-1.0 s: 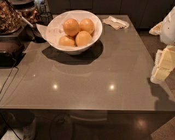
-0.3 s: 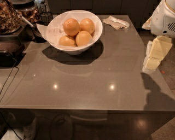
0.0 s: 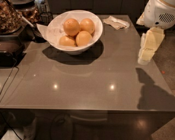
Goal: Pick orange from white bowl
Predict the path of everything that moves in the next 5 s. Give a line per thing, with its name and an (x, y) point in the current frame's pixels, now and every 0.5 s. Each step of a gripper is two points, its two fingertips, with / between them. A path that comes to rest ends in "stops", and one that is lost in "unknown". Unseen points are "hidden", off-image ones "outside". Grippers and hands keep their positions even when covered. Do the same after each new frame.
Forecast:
robot gripper: (142, 63)/(137, 23) (136, 55)/(130, 16) (129, 49)/(127, 13) (112, 36)/(112, 4) (103, 30)/(104, 0) (92, 26)/(93, 0) (83, 24)/(84, 0) (80, 26)/(81, 4) (77, 29)/(77, 8) (75, 31)/(76, 11) (73, 34)/(74, 14)

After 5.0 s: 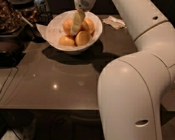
orange: (71, 27) (71, 27) (71, 27) (71, 27) (71, 27) (71, 27) (70, 26) (69, 23) (67, 23) (67, 25) (66, 25)
robot gripper: (73, 34)/(74, 14) (72, 36)/(73, 16) (72, 38)/(73, 18) (72, 37)/(73, 19) (71, 36)/(72, 20) (71, 35)/(72, 20) (71, 34)/(71, 20) (70, 32)/(71, 16) (69, 32)/(69, 16) (68, 34)/(70, 17) (67, 34)/(69, 16)

